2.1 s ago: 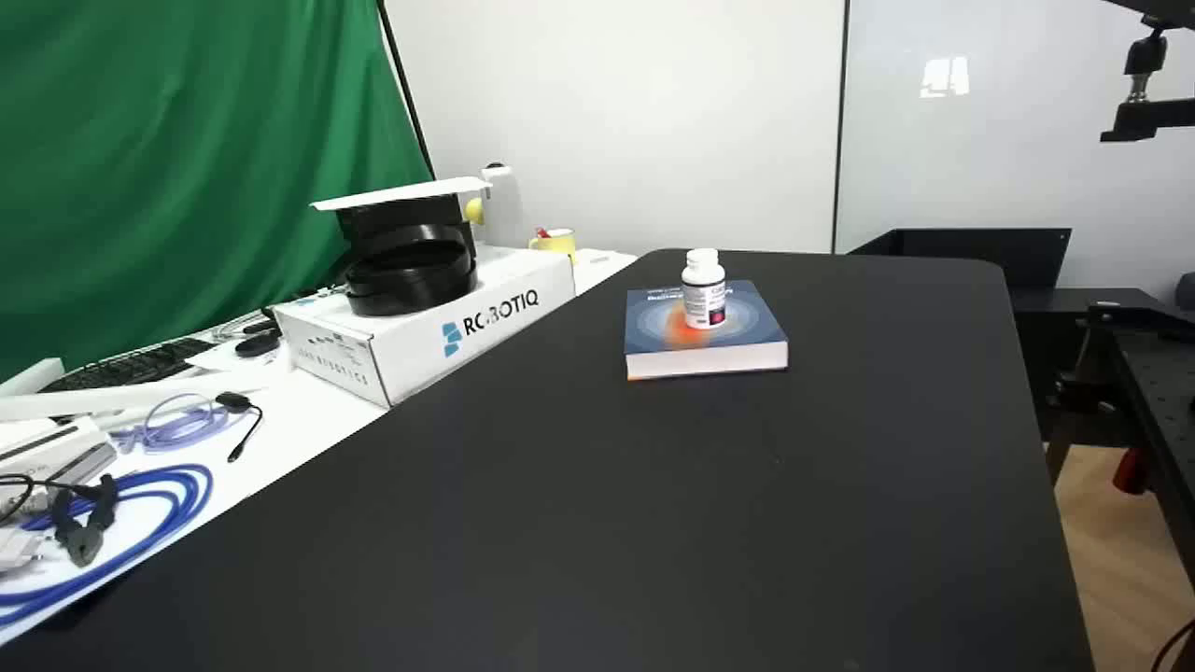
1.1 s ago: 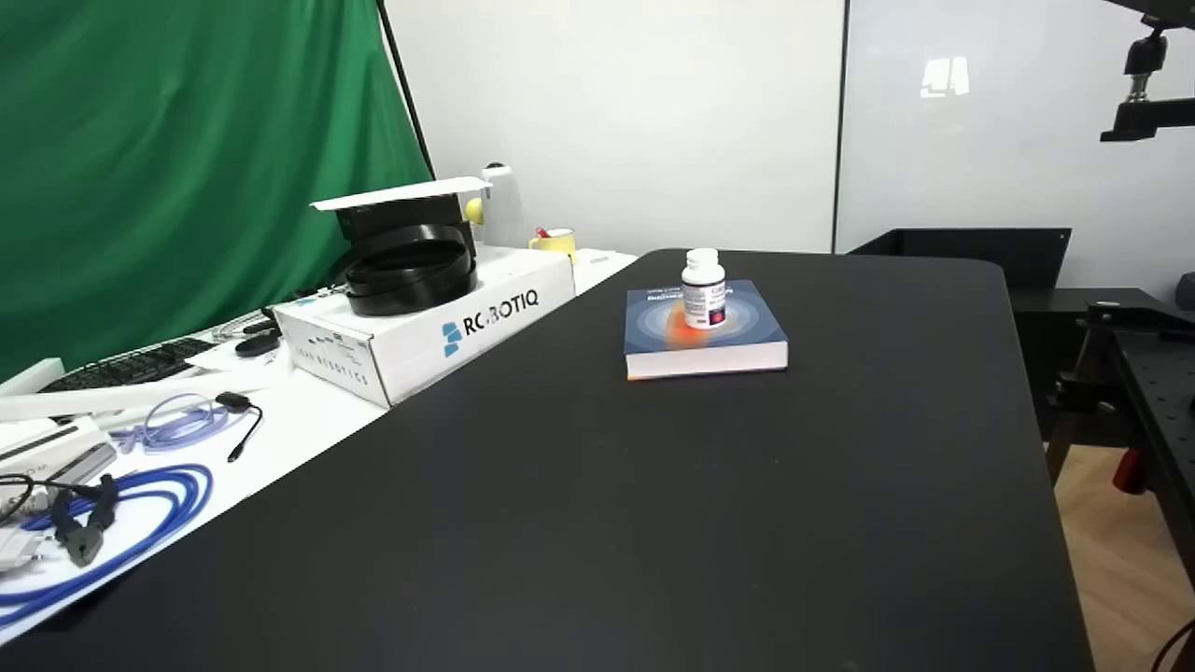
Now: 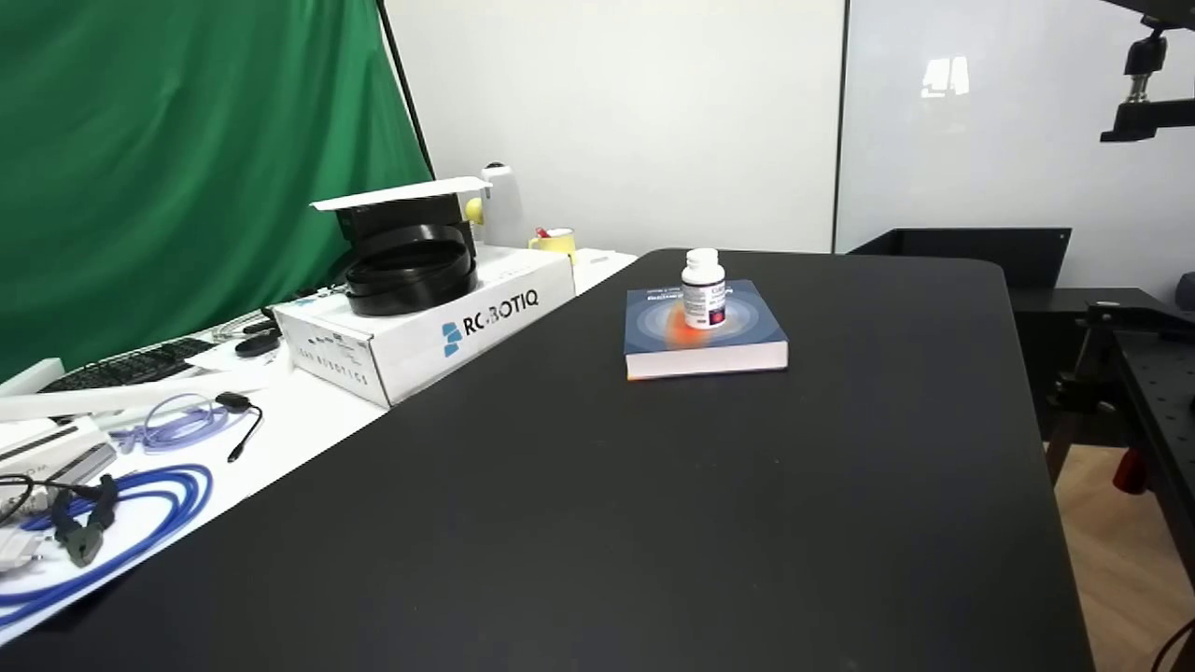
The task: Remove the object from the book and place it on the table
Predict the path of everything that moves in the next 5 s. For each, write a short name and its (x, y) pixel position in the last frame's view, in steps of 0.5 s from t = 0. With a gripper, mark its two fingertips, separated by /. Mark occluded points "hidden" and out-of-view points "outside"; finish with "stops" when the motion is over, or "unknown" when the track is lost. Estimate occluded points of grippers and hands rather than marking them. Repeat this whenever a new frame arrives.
gripper: outside (695, 7)/(633, 13) (695, 11)/(633, 17) (694, 28)/(633, 35) (708, 120)/(651, 132) (728, 174)/(672, 189) (740, 193)/(682, 208) (745, 212)/(687, 228) (751, 227)/(693, 242) (744, 235)/(685, 247) (734, 247)/(688, 256)

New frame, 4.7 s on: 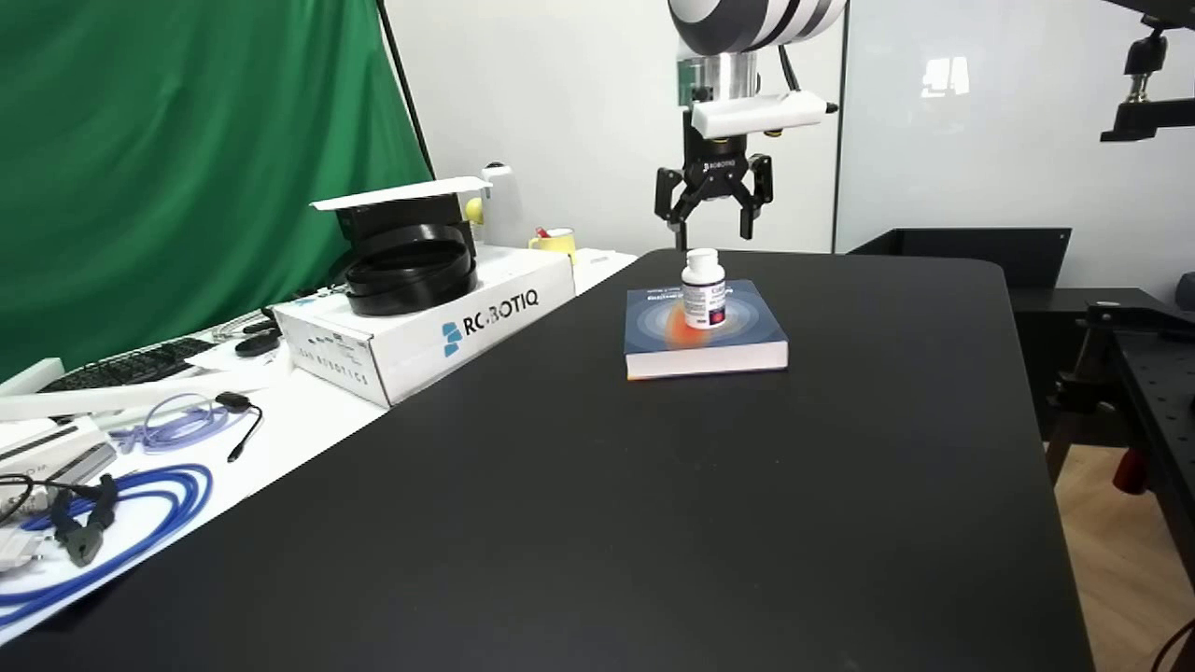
white pill bottle: (704, 289) (707, 288) (689, 280) (660, 270) (631, 259) (649, 303) (674, 355) (700, 399) (728, 430) (754, 447) (780, 463)
gripper: (744, 238)/(684, 250) (727, 251)/(690, 258) (724, 253)/(697, 257) (698, 215)/(671, 219) (645, 214)/(616, 218) (624, 249)/(591, 256) (663, 295)/(632, 307) (702, 342)/(673, 358) (732, 368)/(707, 388) (758, 388)/(737, 410) (781, 400)/(763, 424)

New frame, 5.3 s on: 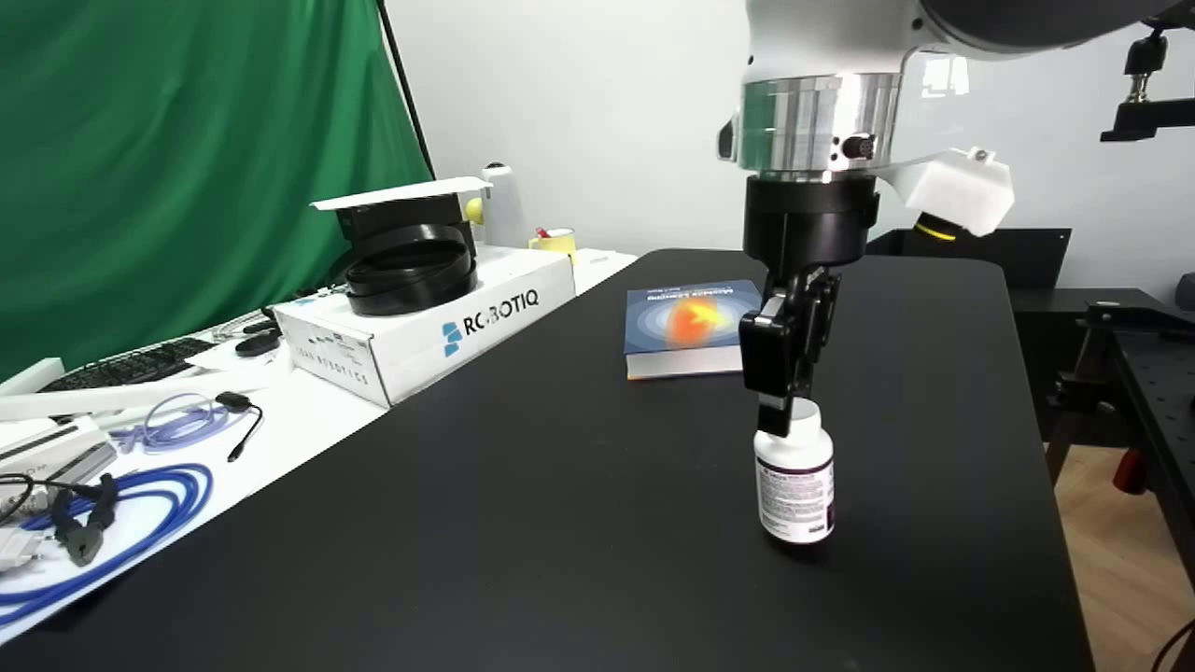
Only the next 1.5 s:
white pill bottle: (794, 472) (811, 482) (818, 486) (820, 489)
gripper: (791, 406)/(774, 430) (809, 416)/(793, 441) (815, 417)/(799, 446) (811, 370)/(780, 421)

